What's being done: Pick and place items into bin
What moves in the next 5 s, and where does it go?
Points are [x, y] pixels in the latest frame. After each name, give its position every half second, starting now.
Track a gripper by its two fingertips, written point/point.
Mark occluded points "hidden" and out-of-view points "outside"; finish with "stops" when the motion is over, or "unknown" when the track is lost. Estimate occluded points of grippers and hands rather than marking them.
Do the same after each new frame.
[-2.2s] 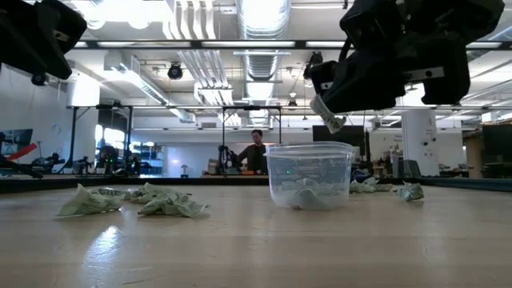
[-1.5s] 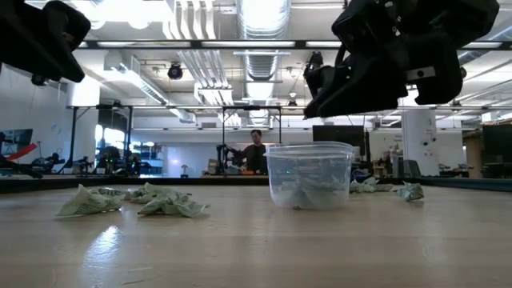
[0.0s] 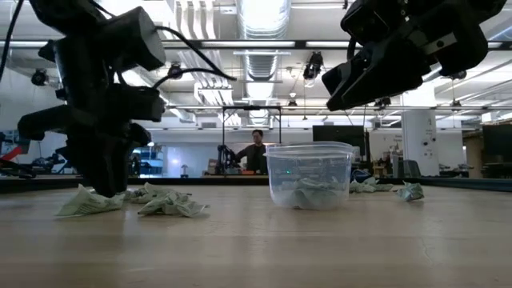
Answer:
crumpled paper: [111, 194] [118, 183] [107, 156] [57, 113] [18, 88] hidden hidden hidden hidden hidden hidden
robot's left gripper: [121, 201]/[113, 203] [125, 193]/[124, 193] [116, 165]/[116, 165] [62, 110]/[62, 110] outside outside outside outside [71, 89]/[50, 86] [145, 120]/[138, 123] [148, 121]/[142, 123]
robot's right gripper: [343, 103]/[331, 108] [343, 105]/[334, 109] [346, 111]/[338, 114] [349, 114]/[342, 117] [349, 116]/[343, 118] [350, 117]/[344, 120] [353, 120]/[346, 122] [352, 120]/[346, 122] [352, 120]/[346, 122] [353, 140]/[349, 141] [395, 177]/[392, 177]

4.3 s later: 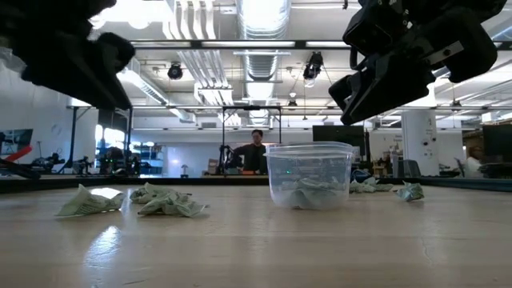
crumpled paper: [410, 191] [410, 191] [410, 191] [419, 193] [421, 191] [413, 179] [405, 166] [340, 104] [323, 117] [321, 142] [320, 167]
robot's left gripper: [129, 110]/[120, 111] [149, 119]/[143, 122] [148, 121]/[142, 123] [147, 122]/[141, 124] [147, 123]/[140, 126] [146, 123]/[140, 126] [149, 120]/[143, 123] [152, 119]/[146, 121] stops
robot's right gripper: [351, 121]/[345, 124] [378, 152]/[375, 153] [399, 185]/[396, 185] [408, 187]/[401, 188] [421, 192]/[413, 194] [428, 197]/[425, 197] [396, 169]/[396, 170] [333, 105]/[332, 105] [316, 120]/[315, 120] [298, 130]/[297, 130] [306, 123]/[296, 124]

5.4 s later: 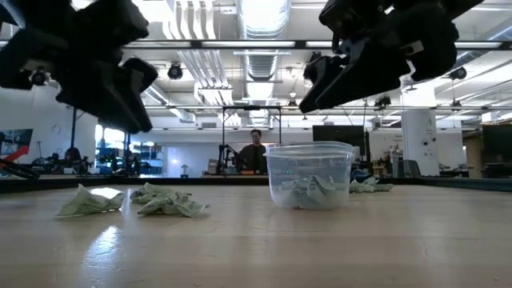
crumpled paper: [160, 192] [160, 192] [165, 179] [170, 166] [175, 153] [124, 111] [93, 86] hidden hidden hidden hidden
robot's left gripper: [149, 134]/[142, 135] [170, 173]/[165, 176] [167, 195]/[162, 196] [166, 197]/[166, 197] [171, 159]/[170, 160] [129, 110]/[128, 110] [59, 92]/[58, 92] outside outside outside outside
robot's right gripper: [318, 106]/[303, 110] [339, 102]/[325, 106] [341, 104]/[328, 108] [342, 106]/[330, 110] [352, 120]/[341, 122] [371, 136]/[363, 138] [388, 143]/[381, 145] stops

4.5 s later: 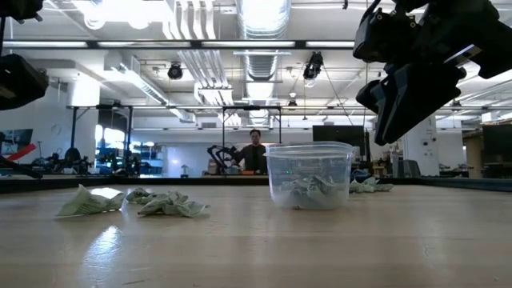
crumpled paper: [360, 187] [360, 187] [360, 187] [360, 187] [360, 187] [360, 187] [362, 186] [362, 186] [351, 160] [334, 108] [322, 103]
robot's left gripper: outside outside outside [115, 56]/[108, 59] [132, 30]/[131, 35] [132, 33]/[130, 38] stops
robot's right gripper: [386, 141]/[381, 143] [387, 141]/[381, 143] [370, 146]/[367, 145] [354, 153]/[353, 151] [351, 182]/[350, 179] [346, 186]/[345, 183] [351, 189]/[350, 187] [353, 190]/[353, 190] [350, 164]/[350, 164] [339, 92]/[339, 92] [327, 86]/[327, 86]

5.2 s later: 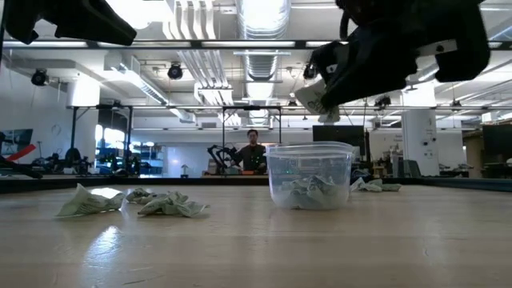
crumpled paper: [317, 101] [310, 116] [309, 181] stops
crumpled paper: [142, 196] [142, 196] [142, 196] [142, 196] [142, 196] [142, 196] [142, 196] [140, 196] [141, 192] [142, 177] [122, 130]
robot's left gripper: [132, 34]/[130, 39] [131, 36]/[129, 41] [131, 36]/[129, 41] [125, 61]/[117, 64] [146, 115]/[138, 118] [151, 141]/[141, 142] [151, 176]/[141, 177] [148, 198]/[138, 199] [139, 199]/[137, 199] [156, 173]/[156, 173] [134, 127]/[134, 127]
robot's right gripper: [323, 104]/[323, 104] [315, 119]/[315, 119] [317, 109]/[306, 110] [344, 98]/[335, 101] [366, 125]/[361, 126] [366, 127]/[362, 127] [365, 127]/[361, 128] [367, 130]/[363, 131] [369, 133]/[365, 133] stops

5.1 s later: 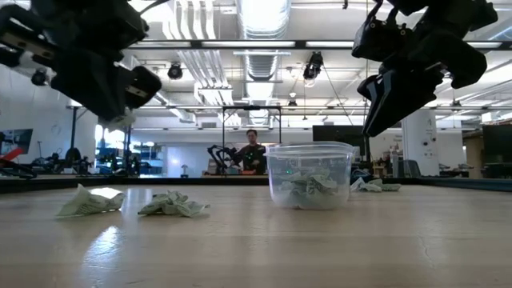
crumpled paper: [118, 121] [51, 102] hidden hidden hidden hidden hidden hidden hidden hidden hidden
robot's left gripper: [120, 125]/[120, 125] [50, 107]/[50, 107] outside outside outside outside [89, 41]/[74, 39] outside outside/[120, 1] outside/[120, 2] [126, 4]/[119, 7]
robot's right gripper: [370, 135]/[367, 136] [370, 135]/[366, 135] [369, 135]/[366, 135] [366, 132]/[363, 133] [365, 131]/[362, 132] [362, 131]/[360, 131] [361, 145]/[360, 143] [359, 163]/[360, 161] [362, 169]/[364, 167] [366, 190]/[369, 186] [364, 192]/[365, 190]

